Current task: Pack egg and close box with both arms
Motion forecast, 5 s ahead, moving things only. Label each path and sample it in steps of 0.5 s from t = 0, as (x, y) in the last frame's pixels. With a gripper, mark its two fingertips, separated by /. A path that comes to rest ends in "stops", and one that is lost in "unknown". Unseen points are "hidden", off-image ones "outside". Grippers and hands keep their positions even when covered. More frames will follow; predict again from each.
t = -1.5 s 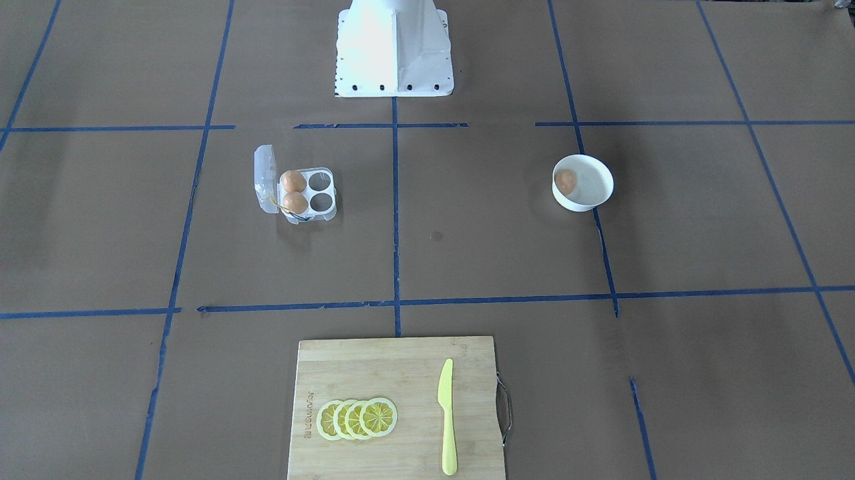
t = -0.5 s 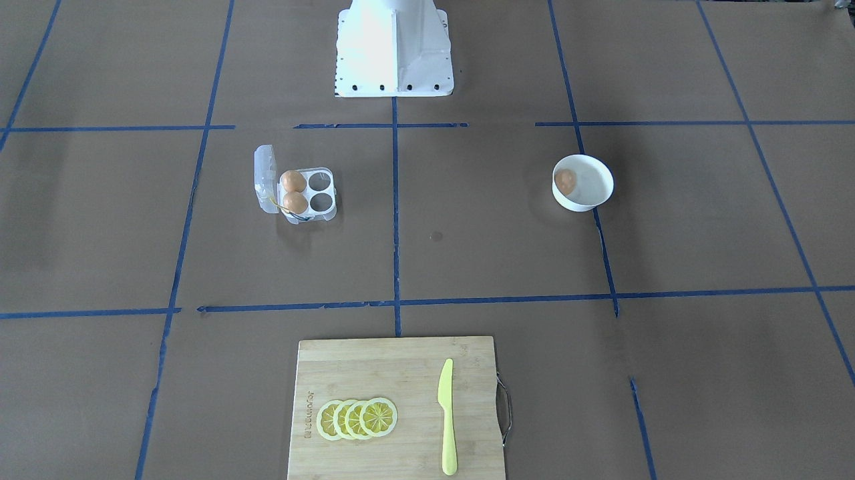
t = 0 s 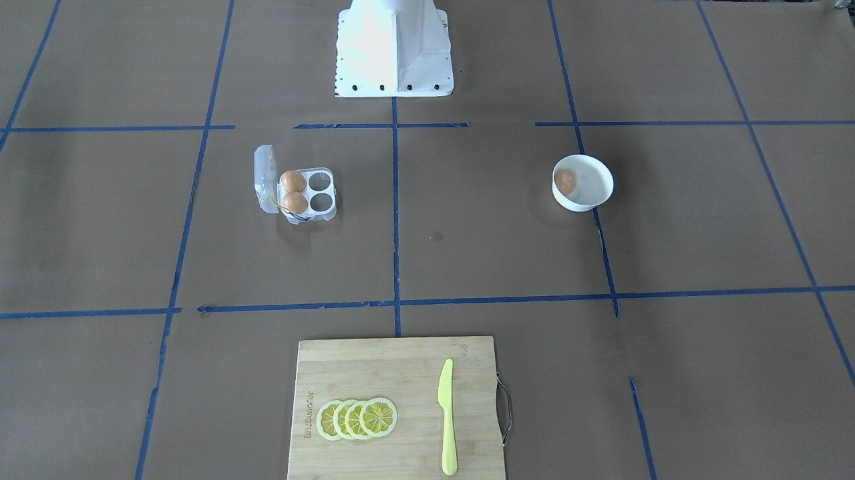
robot's left gripper: outside outside/(840, 208) (788, 215)/(734, 186) (677, 184)/(633, 165) (615, 186)/(584, 180) (598, 193)/(569, 189) (589, 189)/(561, 184) stops

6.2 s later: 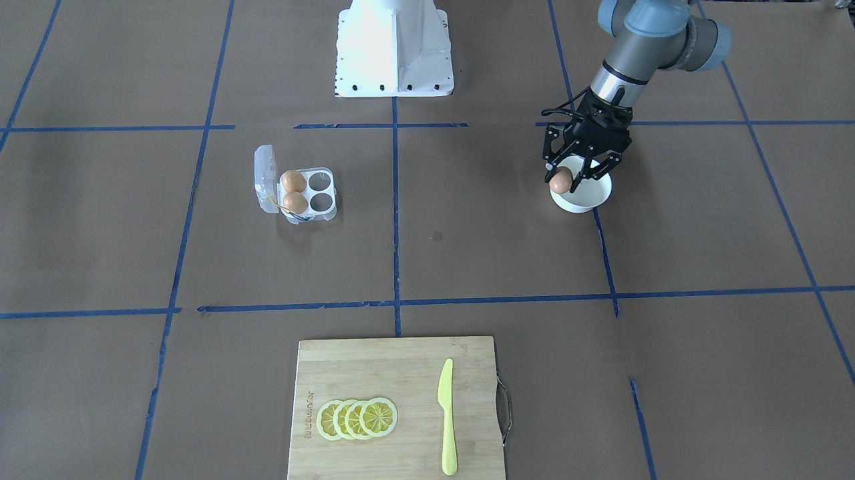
brown egg: (561, 181) (482, 176) (404, 171) (346, 171) (314, 176) (311, 174) (316, 176) stops
robot's left gripper: (570, 190)/(548, 181) (477, 194)/(455, 179) (407, 183)/(390, 162) (346, 188)/(334, 169) (317, 191)/(306, 172) (314, 187)/(303, 169) (317, 189)/(303, 166) (322, 192)/(301, 156) (346, 208)/(322, 170) (472, 247)/(435, 210) (668, 283)/(614, 249)

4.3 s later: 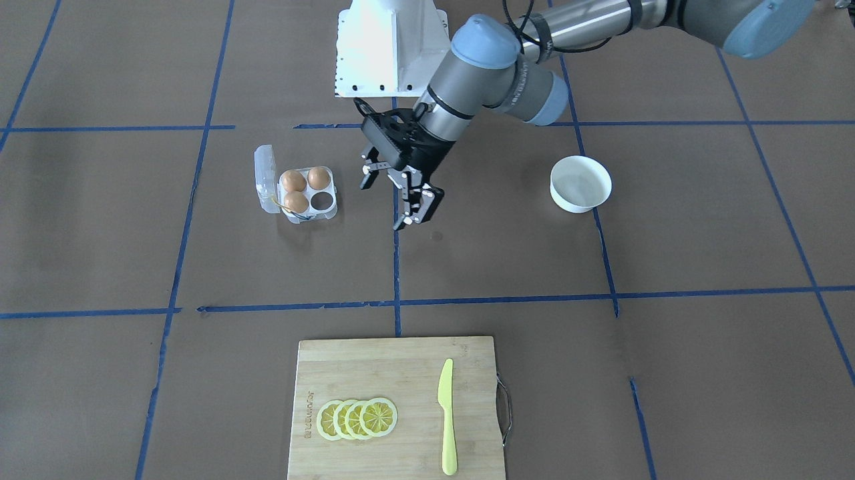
robot's left gripper: (399, 228)/(369, 190) (572, 271)/(527, 235) (770, 283)/(706, 255) outside outside outside outside outside stops
robot's right gripper: outside outside outside outside outside outside (4, 204)/outside (118, 196)/(107, 198) (239, 191)/(239, 191) (306, 183)/(306, 183) (268, 200)/(268, 200)

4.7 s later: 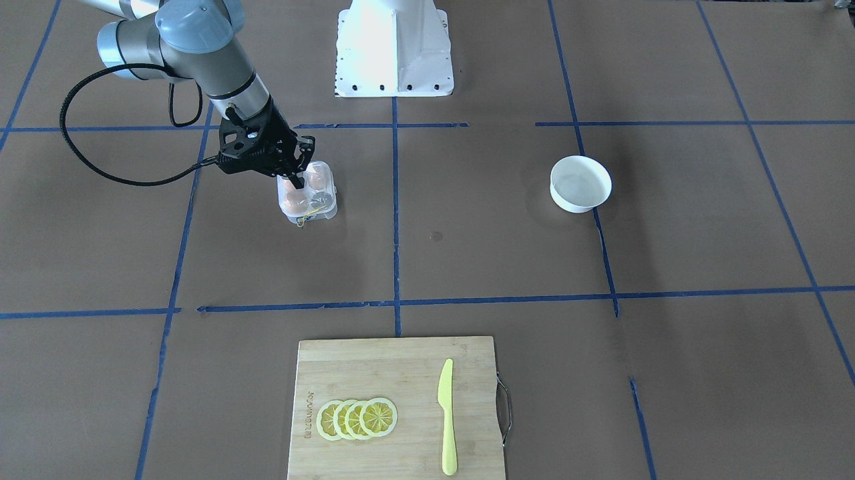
robot's right gripper: (301, 186)/(301, 186) (238, 208)/(238, 208) (93, 221)/(93, 221) outside outside outside outside stops

